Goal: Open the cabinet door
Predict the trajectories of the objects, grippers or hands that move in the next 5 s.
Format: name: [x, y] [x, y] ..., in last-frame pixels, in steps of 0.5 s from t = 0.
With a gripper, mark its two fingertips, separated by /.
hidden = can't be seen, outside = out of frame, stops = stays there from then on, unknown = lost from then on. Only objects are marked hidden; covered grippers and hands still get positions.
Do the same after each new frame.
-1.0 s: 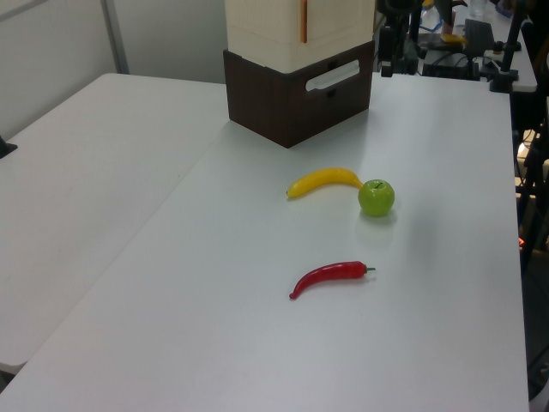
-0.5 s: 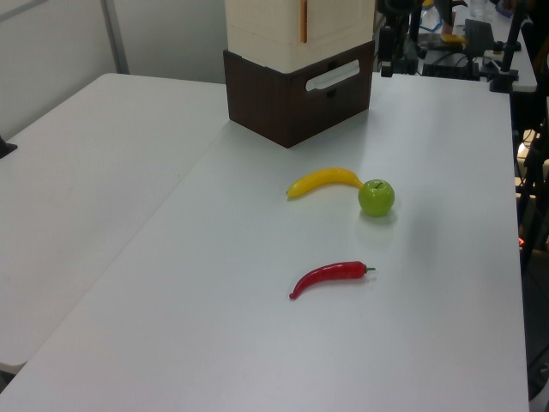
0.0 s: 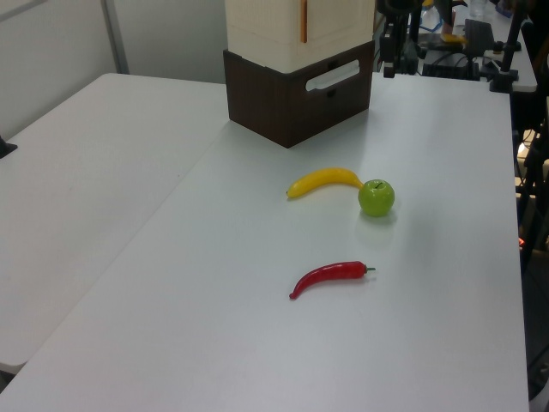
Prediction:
gripper: [395, 69]/[390, 78] [392, 74]/[392, 75] [367, 67]/[363, 70] [353, 35]/[337, 42] [333, 19]/[316, 25] [325, 14]/[305, 20] [320, 15]/[301, 21] [315, 18]/[302, 22] [309, 20]/[305, 21] [309, 20]/[305, 21] [317, 22]/[313, 23]

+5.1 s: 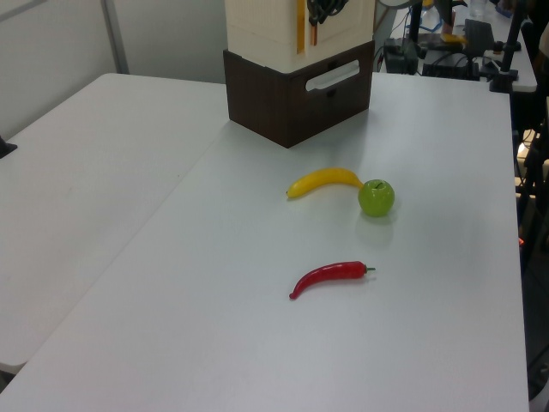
cream cabinet door with brown handle: [335, 19] [338, 20] [339, 20] [340, 20] [341, 21] [354, 22] [363, 22] [369, 22] [375, 22] [384, 21] [411, 15]
gripper: [320, 21]/[313, 24] [342, 1]/[315, 10] outside outside outside outside outside/[357, 3] outside outside/[345, 4] outside/[370, 17] [380, 10]/[370, 28]

